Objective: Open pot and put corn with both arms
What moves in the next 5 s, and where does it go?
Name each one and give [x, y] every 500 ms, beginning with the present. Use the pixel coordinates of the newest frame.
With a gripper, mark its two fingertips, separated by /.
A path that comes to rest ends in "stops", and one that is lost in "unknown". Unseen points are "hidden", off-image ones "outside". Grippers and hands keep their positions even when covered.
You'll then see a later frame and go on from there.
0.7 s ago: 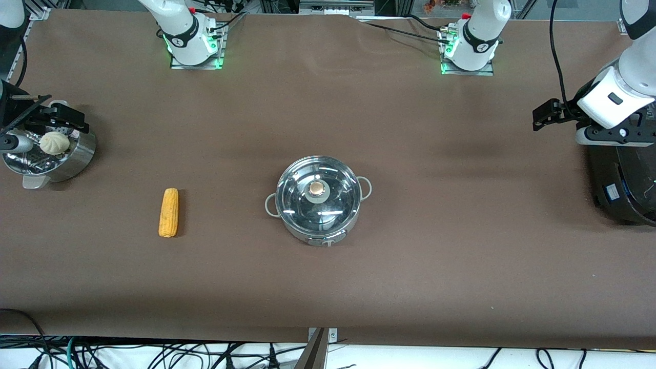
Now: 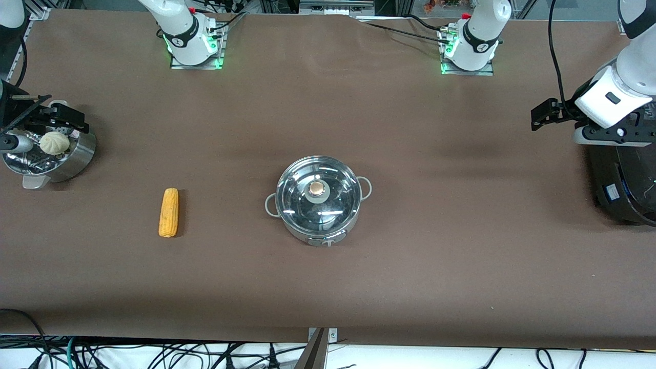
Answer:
yellow corn cob: [169, 212] [169, 212] [169, 212] [169, 212] [169, 212] [169, 212] [169, 212] [169, 212] [171, 212] [170, 207] [185, 194]
glass pot lid with knob: [318, 194] [318, 194] [318, 194] [318, 194] [318, 194] [318, 194] [318, 194] [318, 194] [322, 194] [364, 198] [454, 206]
robot's left gripper: [534, 126]/[575, 128] [533, 126]/[574, 128] [531, 126]/[572, 128] [531, 126]/[571, 128] [482, 126]/[521, 133] [366, 170]/[401, 177] [307, 184]/[338, 190] [304, 187]/[332, 192] [308, 189]/[325, 192] [343, 187]/[362, 188] [461, 199]/[479, 204]
robot's right gripper: [46, 131]/[86, 130] [46, 131]/[86, 130] [46, 131]/[86, 130] [46, 131]/[85, 130] [45, 131]/[84, 130] [77, 167]/[111, 164] [133, 221]/[162, 218] [148, 229]/[175, 227] [162, 223]/[187, 221] [167, 217]/[179, 216] [175, 205]/[185, 204]

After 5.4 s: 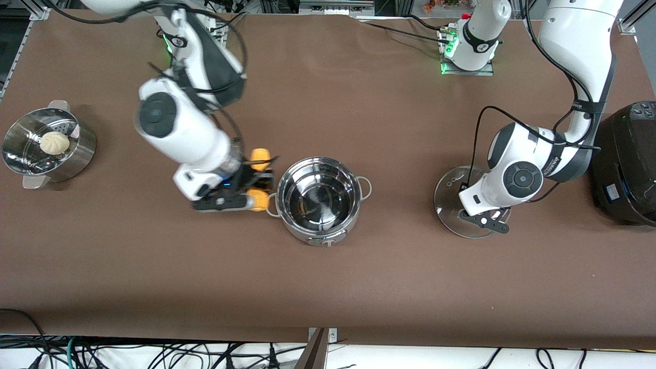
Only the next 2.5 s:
yellow corn cob: [260, 179] [309, 196] [313, 200] [314, 200] [303, 199] [303, 199]
robot's left gripper: [468, 196]/[487, 203] [491, 165]/[528, 174] [518, 122]/[560, 130] [516, 126]/[556, 134] [530, 127]/[570, 135] [529, 127]/[569, 135]
robot's right gripper: [255, 192]/[266, 192] [306, 208]/[317, 207] [303, 208]/[324, 207] [217, 179]/[254, 177] [89, 182]/[127, 183] [57, 166]/[97, 169]

